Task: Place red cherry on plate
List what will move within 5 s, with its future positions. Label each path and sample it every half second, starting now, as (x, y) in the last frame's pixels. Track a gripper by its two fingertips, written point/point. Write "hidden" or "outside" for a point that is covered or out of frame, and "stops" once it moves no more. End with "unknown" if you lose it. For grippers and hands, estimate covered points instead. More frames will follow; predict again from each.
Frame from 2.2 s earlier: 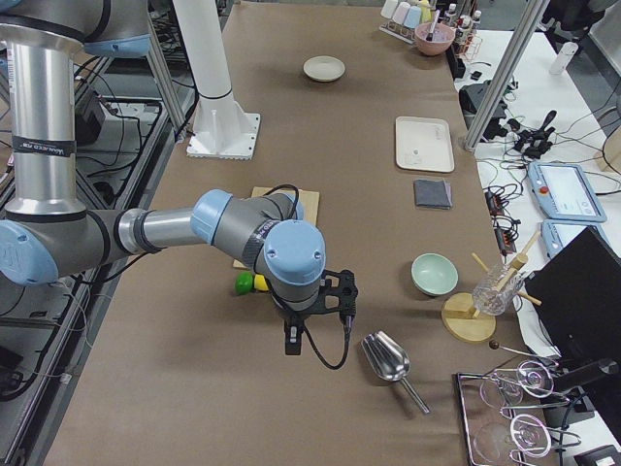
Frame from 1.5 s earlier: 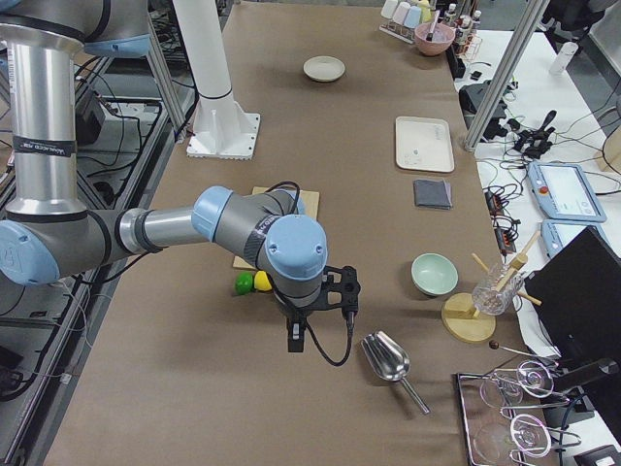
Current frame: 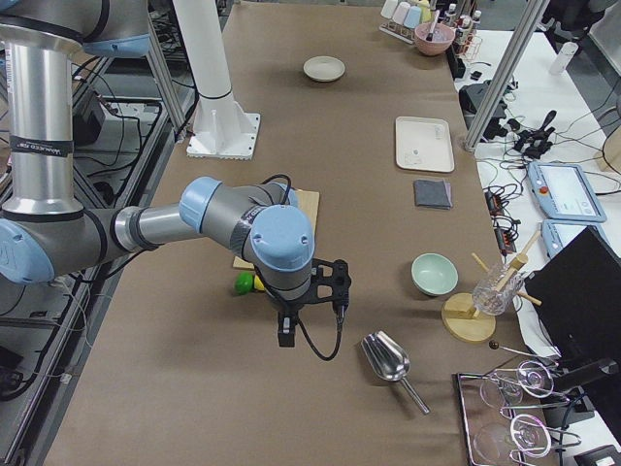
round cream plate: (324, 68) (324, 68) (324, 68) (324, 68) (324, 68) (324, 68) (324, 67) (325, 66) (331, 63) (338, 59) (341, 66)
robot's left gripper: (340, 3)/(336, 1) (341, 15)/(338, 15) (339, 31)/(336, 32) (337, 45)/(334, 46) (333, 52)/(330, 53) (330, 59)/(328, 60) (329, 61)/(328, 62) (329, 62)/(329, 62) (327, 61)/(327, 61) (335, 54)/(335, 54) (349, 57)/(349, 57)

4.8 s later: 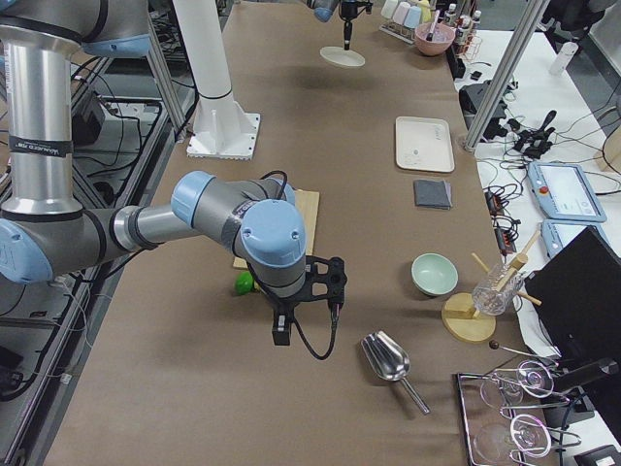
round cream plate: (343, 56) (338, 84) (333, 111) (331, 126) (330, 130) stops
robot's left gripper: (345, 52)/(345, 52) (352, 76)/(352, 76) (342, 100)/(342, 100) (334, 112)/(334, 112) (336, 117)/(335, 117) (340, 110)/(338, 115) (349, 77)/(347, 82) (353, 31)/(350, 33) (348, 12)/(345, 13) (341, 9)/(339, 9) (340, 8)/(337, 8)
robot's right gripper: (289, 291)/(286, 333) (287, 285)/(284, 327) (285, 285)/(281, 328) (282, 288)/(277, 330) (282, 288)/(278, 330) (282, 287)/(278, 330) (283, 286)/(279, 329) (285, 284)/(282, 326) (289, 277)/(287, 318) (307, 243)/(306, 279) (307, 191)/(305, 220)

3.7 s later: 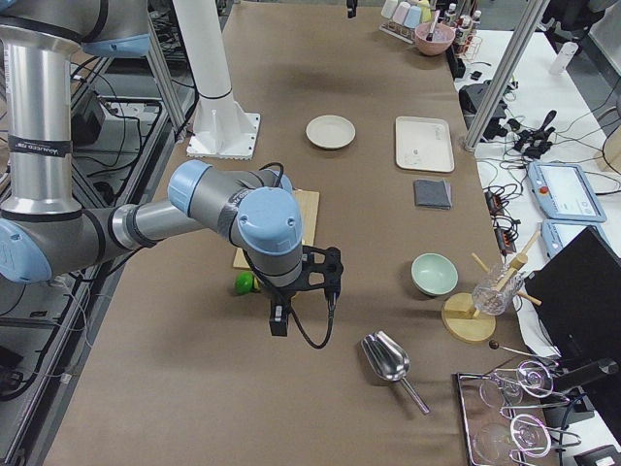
robot's left gripper: (351, 19)/(348, 20) (345, 10)/(342, 10) (341, 9)/(338, 9) (340, 8)/(337, 8) (341, 6)/(339, 6) stops
robot's right gripper: (286, 283)/(283, 325) (294, 267)/(293, 306) (311, 219)/(309, 252) (304, 174)/(304, 200) (297, 163)/(298, 185) (290, 167)/(291, 186) (283, 185)/(285, 205) (280, 197)/(282, 216) (276, 197)/(277, 215) (274, 198)/(275, 215) (271, 202)/(272, 215)

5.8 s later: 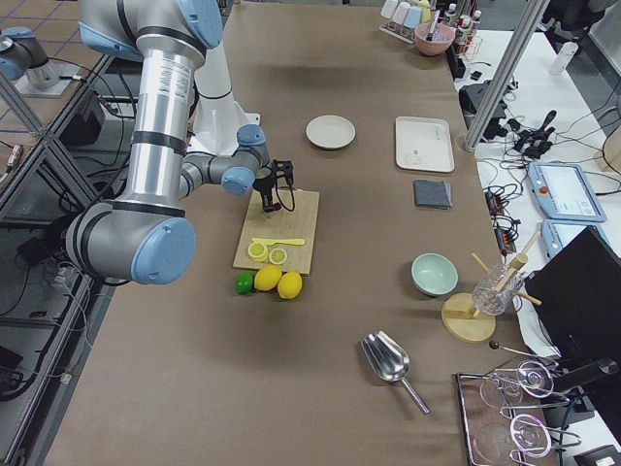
pair of dark red cherries: (272, 208) (273, 202) (285, 172) (299, 141) (313, 109) (317, 106) (320, 111) (324, 118) (326, 125) (326, 128) (325, 130)
robot's right gripper: (271, 208)/(271, 211) (271, 200)/(271, 203) (278, 177)/(278, 180) (300, 136)/(300, 139) (313, 105)/(313, 107) (316, 102)/(315, 104) (322, 108)/(322, 110) (323, 116)/(323, 118) (326, 122)/(326, 124) (326, 128)/(326, 133) (326, 117)/(326, 130)

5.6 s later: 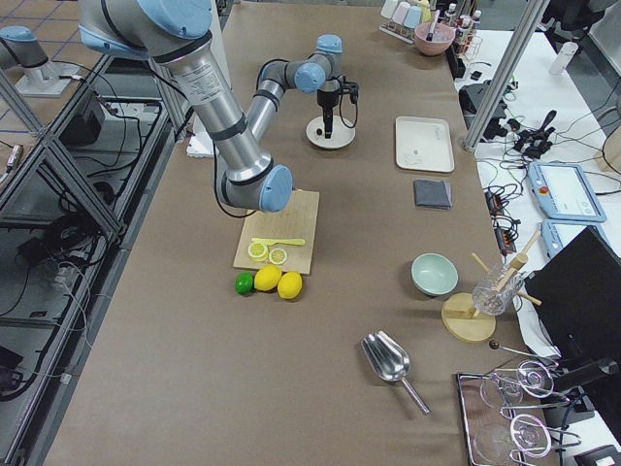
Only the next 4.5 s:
robot's left gripper: (342, 0)/(340, 2) (342, 3)/(339, 4) (342, 5)/(339, 6) (343, 7)/(340, 9) (338, 8)/(336, 10) (329, 3)/(326, 6) (326, 3)/(323, 7) (332, 6)/(329, 9) (342, 6)/(339, 11) (344, 1)/(342, 7)
robot's right gripper: (327, 123)/(328, 138) (346, 160)/(351, 178) (348, 206)/(359, 228) (330, 226)/(339, 252) (317, 242)/(325, 271) (317, 260)/(328, 292) (312, 282)/(324, 316) (313, 290)/(326, 324) stops

